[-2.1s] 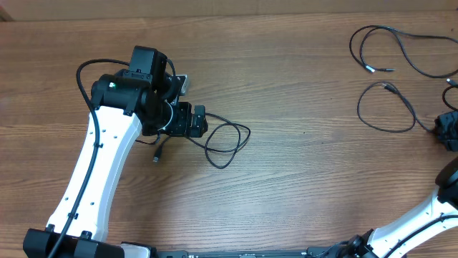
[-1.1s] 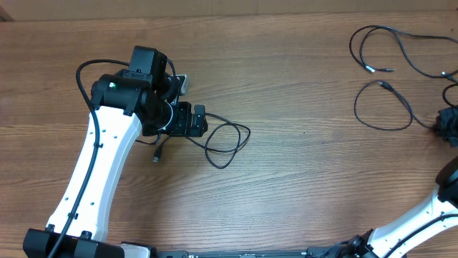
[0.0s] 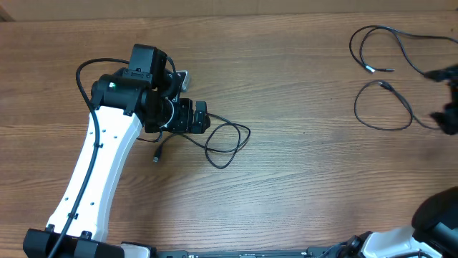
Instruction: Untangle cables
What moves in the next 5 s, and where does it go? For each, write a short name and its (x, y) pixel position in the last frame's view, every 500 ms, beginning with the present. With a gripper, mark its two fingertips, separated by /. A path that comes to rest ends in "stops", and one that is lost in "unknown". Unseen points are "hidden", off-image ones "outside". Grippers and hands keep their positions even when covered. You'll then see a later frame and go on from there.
short black USB cable: (208, 140) (208, 140) (208, 140) (208, 140) (208, 140) (208, 140) (208, 140) (209, 136) (212, 129) (220, 119) (244, 97)
robot's left gripper: (175, 125)/(209, 124) (142, 133)/(182, 123) (128, 142)/(169, 128) (134, 143)/(174, 129) (144, 144)/(182, 131) stops
robot's right gripper: (418, 77)/(427, 113) (311, 85)/(336, 101) (252, 119)/(284, 124) (248, 131)/(272, 137) (244, 136)/(261, 143) (234, 143)/(248, 148) (237, 142)/(249, 147) (238, 144)/(247, 148) (238, 143)/(238, 143) (231, 97)/(231, 97) (251, 72)/(251, 72)

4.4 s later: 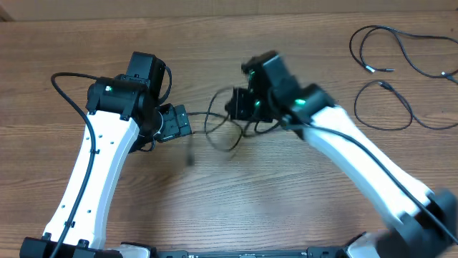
short black USB cable: (215, 123) (239, 102) (263, 80) (263, 78) (256, 75) (257, 77) (260, 80) (261, 84) (256, 85) (257, 82) (257, 81)
robot's left gripper: (146, 143)/(184, 131) (146, 143)/(184, 131) (168, 140)/(204, 135) (210, 138)/(240, 150) (223, 123)/(253, 138) (230, 106)/(256, 115) (232, 108)/(256, 115) (220, 99)/(248, 110) (224, 101)/(251, 112) (228, 104)/(247, 112) (232, 108)/(244, 113)
robot's right gripper: (229, 108)/(229, 108) (250, 78)/(250, 78) (270, 55)/(270, 55) (271, 47)/(271, 47) (260, 45)/(260, 45) (255, 47)/(255, 47) (256, 50)/(256, 50) (265, 46)/(265, 46) (258, 33)/(258, 33) (257, 35)/(257, 35) (258, 23)/(258, 23)

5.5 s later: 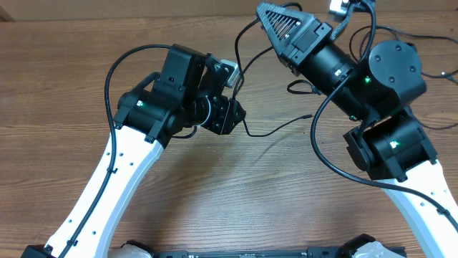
short black USB cable: (259, 72) (258, 65) (258, 61) (258, 61) (260, 67) (270, 76) (291, 88) (301, 101) (271, 115) (255, 123) (246, 119)
robot's left gripper: (226, 108)/(242, 114) (215, 104)/(245, 112) (231, 92)/(256, 100) (242, 100)/(242, 100) (233, 109)/(234, 109) (220, 112)/(220, 112) (194, 112)/(214, 115) (203, 106)/(228, 111) (225, 103)/(247, 111) (243, 102)/(256, 110) (236, 99)/(236, 99)
robot's right gripper: (263, 10)/(263, 10) outside outside outside (309, 11)/(309, 11) (325, 42)/(325, 42) (337, 61)/(337, 61) (309, 68)/(309, 68) (273, 93)/(273, 93) (263, 106)/(263, 106) (271, 108)/(271, 108)

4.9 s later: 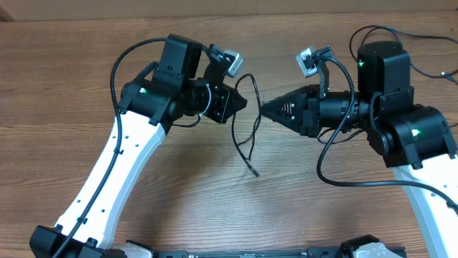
short black USB cable: (248, 122) (238, 107) (228, 92) (221, 87) (214, 94) (206, 100) (202, 103) (207, 108) (218, 115) (229, 121) (228, 129)
robot's left gripper: (243, 102)/(243, 102) (212, 90)/(212, 90) (220, 75)/(220, 75) (220, 64)/(220, 63) (215, 60)/(215, 60) (201, 83)/(201, 83) (194, 89)/(194, 89) (200, 97)/(200, 97) (213, 110)/(213, 110) (185, 131)/(206, 124) (169, 131)/(196, 123)
robot's right gripper: (265, 110)/(266, 108) (277, 103)/(296, 100) (262, 115)/(281, 109) (249, 130)/(264, 119) (231, 152)/(242, 138) (229, 147)/(247, 127) (215, 124)/(232, 106) (213, 112)/(230, 97) (231, 92)/(231, 92) (244, 93)/(244, 93) (234, 107)/(234, 107)

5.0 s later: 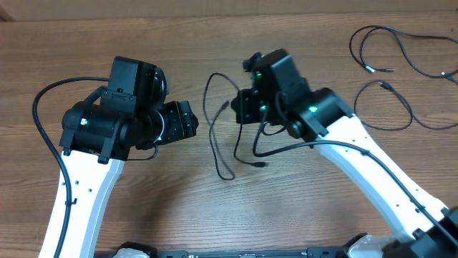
short black USB cable: (228, 129) (225, 128) (218, 133) (228, 143) (238, 146) (245, 147) (245, 147) (245, 147) (250, 143) (258, 143) (267, 148)
robot's left gripper: (169, 131)/(196, 123) (154, 135)/(192, 123) (151, 137)/(190, 124) (150, 137)/(190, 125) (150, 138)/(190, 126) (150, 137)/(190, 125) (150, 136)/(190, 124) (150, 136)/(190, 124) (150, 136)/(189, 124) (150, 137)/(189, 125) (155, 137)/(194, 126)
robot's right gripper: (234, 107)/(234, 107) (231, 104)/(231, 104) (224, 111)/(224, 111) (242, 122)/(244, 122) (253, 121)/(275, 127) (240, 122)/(269, 123) (248, 149)/(278, 149) (255, 156)/(264, 157) (258, 145)/(258, 145) (270, 144)/(270, 144) (286, 149)/(298, 150)

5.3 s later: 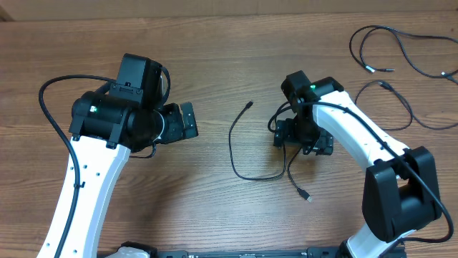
short black USB cable: (269, 149) (266, 147) (260, 142) (253, 144) (243, 144) (232, 145) (231, 145) (234, 144) (234, 143) (232, 143) (230, 142)
robot's left gripper: (156, 137)/(195, 126) (157, 137)/(196, 126) (158, 135)/(197, 124) (166, 135)/(203, 124) (167, 131)/(204, 121) (167, 132)/(204, 121) (165, 134)/(193, 126) (179, 130)/(179, 130) (189, 137)/(189, 137) (189, 133)/(189, 133) (190, 140)/(190, 140)
robot's right gripper: (282, 148)/(316, 153) (280, 161)/(298, 164) (272, 157)/(272, 157) (264, 162)/(264, 162) (259, 155)/(259, 155) (243, 162)/(243, 162) (250, 160)/(250, 160) (255, 156)/(255, 156) (252, 157)/(252, 157) (248, 156)/(248, 156) (246, 155)/(246, 155)

